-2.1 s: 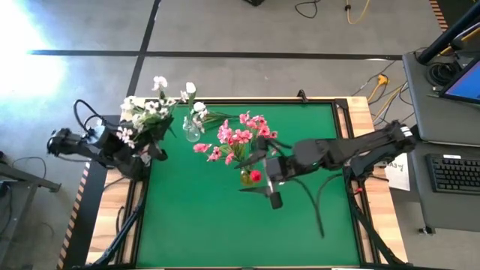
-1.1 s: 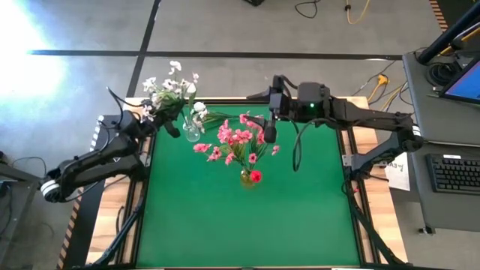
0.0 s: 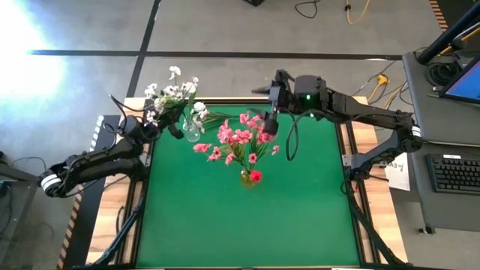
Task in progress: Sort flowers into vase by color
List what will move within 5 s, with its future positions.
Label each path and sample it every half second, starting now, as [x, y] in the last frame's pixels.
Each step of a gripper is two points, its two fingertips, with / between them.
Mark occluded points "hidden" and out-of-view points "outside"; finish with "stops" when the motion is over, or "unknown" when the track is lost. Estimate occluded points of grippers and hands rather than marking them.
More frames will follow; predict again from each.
white flower bunch: [171, 102] [173, 104] [174, 105] [176, 106] [179, 107] [183, 108] stops
robot's left gripper: [186, 101]/[186, 101] [187, 102]/[187, 102] [187, 106]/[187, 106] [188, 108]/[188, 108] [188, 108]/[190, 110] [189, 111]/[194, 117] [189, 113]/[196, 121] [187, 114]/[194, 122] [185, 114]/[192, 122] [182, 117]/[189, 125] [176, 118]/[183, 124]
robot's right gripper: [248, 108]/[251, 93] [257, 83]/[263, 71] [260, 82]/[266, 71] [261, 90]/[266, 80] [260, 96]/[267, 86] stops

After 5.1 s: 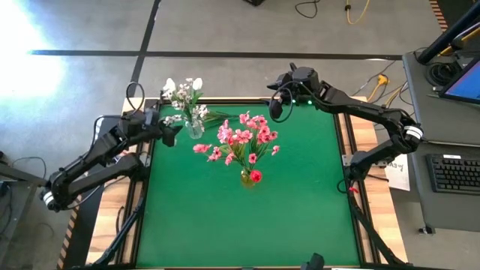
white flower bunch: [210, 118] [210, 118] [210, 118] [210, 118] [210, 118] [210, 117] [210, 115] [211, 109] [213, 86] [220, 59] [212, 57]
robot's left gripper: [175, 121]/[182, 127] [168, 122]/[176, 127] [162, 116]/[169, 123] [163, 104]/[170, 113] [165, 99]/[173, 108] [162, 95]/[169, 104] [164, 94]/[172, 103] [165, 91]/[173, 101] [163, 87]/[171, 97] [166, 79]/[174, 91] [175, 79]/[179, 93]
robot's right gripper: [260, 99]/[267, 87] [249, 105]/[254, 94] [244, 115]/[247, 105] [242, 121]/[245, 112] [239, 120]/[242, 111] [239, 121]/[242, 112] [242, 119]/[242, 117] [244, 117]/[244, 117] [247, 99]/[247, 99] [256, 74]/[256, 74] [259, 61]/[259, 61]

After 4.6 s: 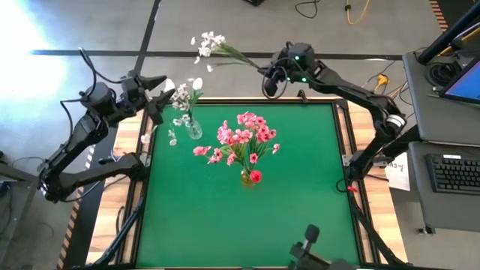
white flower bunch: [222, 52] [209, 59] [196, 65] [182, 72] [168, 78] [162, 77] [159, 72] [133, 72] [115, 75] [120, 78] [138, 85]
robot's left gripper: [167, 78]/[175, 90] [179, 78]/[183, 93] [196, 74]/[198, 91] [208, 77]/[209, 95] [213, 73]/[213, 92] [214, 76]/[214, 84] [211, 81]/[211, 81] [180, 72]/[180, 72] [155, 77]/[155, 77] [151, 84]/[151, 84] [166, 89]/[166, 89]
robot's right gripper: [258, 71]/[258, 71] [256, 62]/[256, 62] [244, 76]/[244, 76] [233, 87]/[233, 87] [221, 91]/[221, 91] [218, 92]/[218, 90] [221, 95]/[222, 83] [228, 91]/[231, 77] [229, 92]/[232, 77] [229, 94]/[232, 79] [230, 98]/[233, 83]

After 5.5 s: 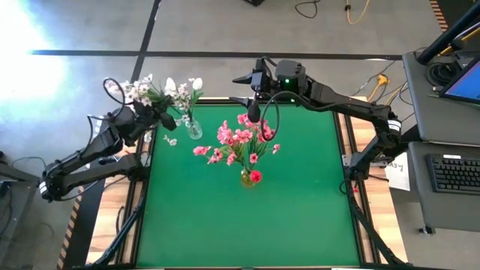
white flower bunch: [145, 95] [148, 97] [155, 97] [161, 97] [168, 96] [169, 97] [170, 97] [171, 97] [170, 96] [173, 95] [174, 96]
robot's left gripper: [170, 96]/[170, 96] [173, 98]/[173, 98] [179, 100]/[179, 100] [182, 98]/[182, 98] [184, 98]/[184, 98] [186, 100]/[186, 100] [183, 100]/[186, 102] [175, 97]/[184, 104] [173, 97]/[180, 102] [178, 101]/[179, 101] [182, 105]/[182, 105]

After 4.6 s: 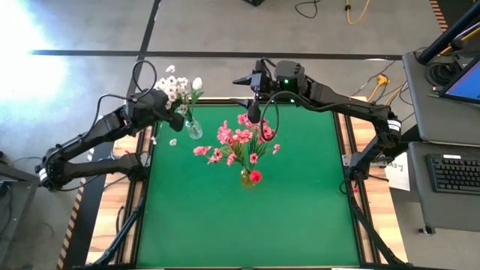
robot's left gripper: [179, 101]/[179, 101] [183, 105]/[183, 105] [177, 102]/[182, 107] [174, 102]/[181, 107] [174, 102]/[182, 108] [174, 102]/[182, 107] [173, 102]/[180, 107] [165, 101]/[176, 110] [153, 102]/[165, 111] [151, 113]/[157, 127] [147, 125]/[150, 142]
robot's right gripper: [230, 99]/[233, 84] [230, 99]/[233, 84] [231, 100]/[233, 85] [230, 100]/[233, 85] [230, 100]/[233, 84] [230, 100]/[233, 84] [230, 100]/[233, 84] [230, 100]/[233, 84] [233, 101]/[235, 84] [248, 98]/[250, 81] [274, 103]/[277, 85]

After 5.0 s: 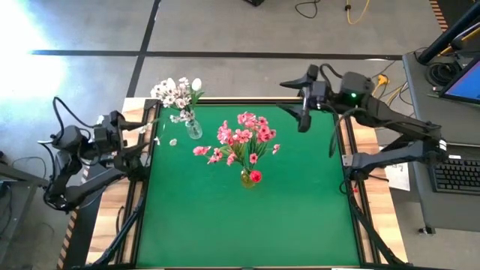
robot's left gripper: [147, 125]/[150, 142] [153, 134]/[153, 152] [158, 157]/[149, 173] [159, 163]/[152, 173] [158, 165]/[154, 171] [157, 167]/[155, 170] [157, 167]/[155, 170] [158, 165]/[156, 167] [158, 164]/[157, 167] [166, 156]/[164, 159] [171, 171]/[169, 173]
robot's right gripper: [274, 103]/[277, 85] [288, 112]/[291, 95] [291, 118]/[293, 102] [291, 117]/[294, 102] [291, 118]/[293, 102] [290, 118]/[293, 103] stops

